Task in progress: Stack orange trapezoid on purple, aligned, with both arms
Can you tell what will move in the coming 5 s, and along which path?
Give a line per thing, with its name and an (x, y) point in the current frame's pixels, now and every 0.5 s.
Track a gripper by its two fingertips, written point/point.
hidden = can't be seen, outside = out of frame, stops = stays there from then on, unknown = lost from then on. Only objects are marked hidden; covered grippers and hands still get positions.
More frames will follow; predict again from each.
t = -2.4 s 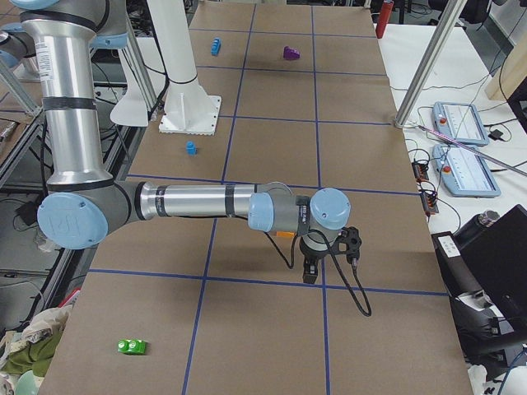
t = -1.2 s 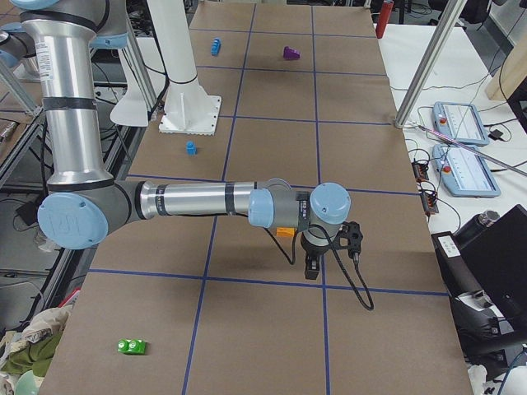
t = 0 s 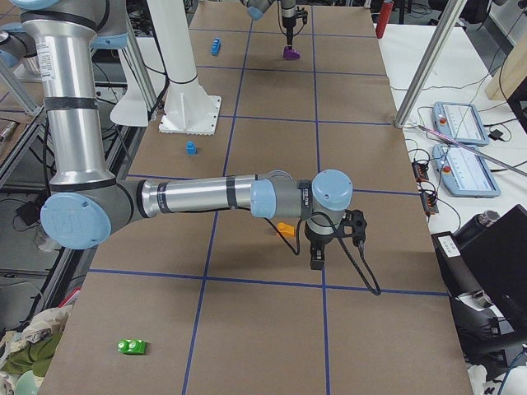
purple trapezoid block: (291, 53) (291, 54) (291, 54) (292, 53) (294, 61) (296, 82) (298, 100) (300, 116) stops
robot's left gripper: (290, 43)/(289, 52) (288, 48)/(288, 57) (287, 53)/(286, 58) (284, 54)/(284, 56) (290, 60)/(289, 63) (293, 84)/(290, 87) (298, 103)/(294, 107) (296, 115)/(293, 119) (297, 116)/(292, 120) (304, 110)/(294, 119) (311, 96)/(302, 104)
robot's right gripper: (314, 235)/(314, 264) (315, 234)/(314, 263) (316, 233)/(315, 261) (316, 235)/(316, 264) (316, 234)/(315, 263) (318, 231)/(316, 260) (319, 228)/(317, 257) (319, 227)/(317, 256) (319, 226)/(317, 255) (321, 223)/(319, 251) (320, 206)/(317, 231)

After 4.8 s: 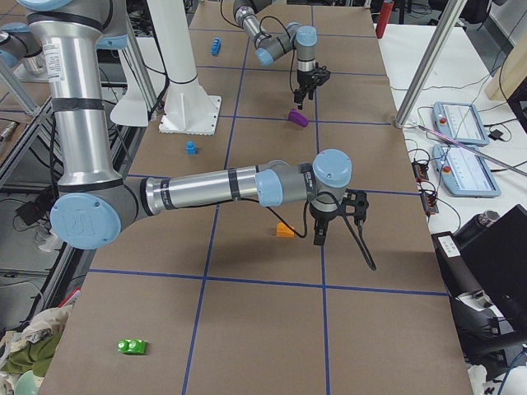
orange trapezoid block: (285, 230) (285, 230) (285, 230) (285, 230) (285, 230) (285, 230) (286, 228) (293, 217) (299, 206) (304, 166) (308, 125)
robot's left gripper: (309, 102)/(300, 111) (313, 80)/(304, 89) (312, 74)/(303, 83) (312, 73)/(303, 82) (311, 73)/(303, 82) (311, 73)/(302, 82) (311, 73)/(302, 82) (311, 73)/(302, 82) (309, 69)/(301, 77) (313, 56)/(305, 65) (319, 29)/(310, 39)
robot's right gripper: (321, 213)/(318, 240) (309, 201)/(307, 225) (295, 205)/(294, 227) (286, 213)/(285, 234) (283, 218)/(283, 238) (282, 222)/(282, 238) (283, 222)/(282, 238) (283, 226)/(283, 234) (295, 206)/(295, 213) (319, 152)/(318, 159) (316, 110)/(313, 115)

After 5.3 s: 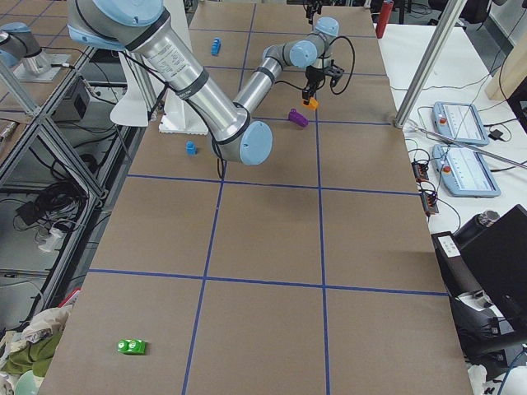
orange trapezoid block: (310, 103) (306, 104) (301, 105) (297, 106) (296, 107) stops
robot's left gripper: (317, 17)/(309, 26) (312, 9)/(305, 17) stops
robot's right gripper: (308, 101)/(305, 105) (298, 100)/(295, 104) (298, 102)/(294, 105) (296, 104)/(291, 107) (295, 106)/(291, 109) (296, 107)/(291, 110) stops

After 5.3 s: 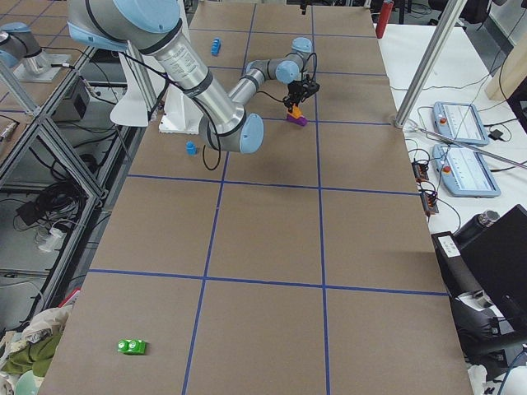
robot's left gripper: (308, 8)/(302, 17) (308, 8)/(302, 17) (308, 9)/(302, 17) (308, 9)/(302, 17) (308, 9)/(302, 17) (307, 9)/(301, 17) (306, 3)/(299, 11) outside/(293, 4) stops
robot's right gripper: (294, 110)/(290, 113) (294, 109)/(290, 113) (294, 110)/(290, 113) (300, 102)/(288, 112) (311, 95)/(300, 106) (322, 123)/(316, 138) (324, 176)/(325, 196) (303, 217)/(307, 243) (295, 244)/(299, 272) (297, 254)/(300, 282) (297, 245)/(300, 273)

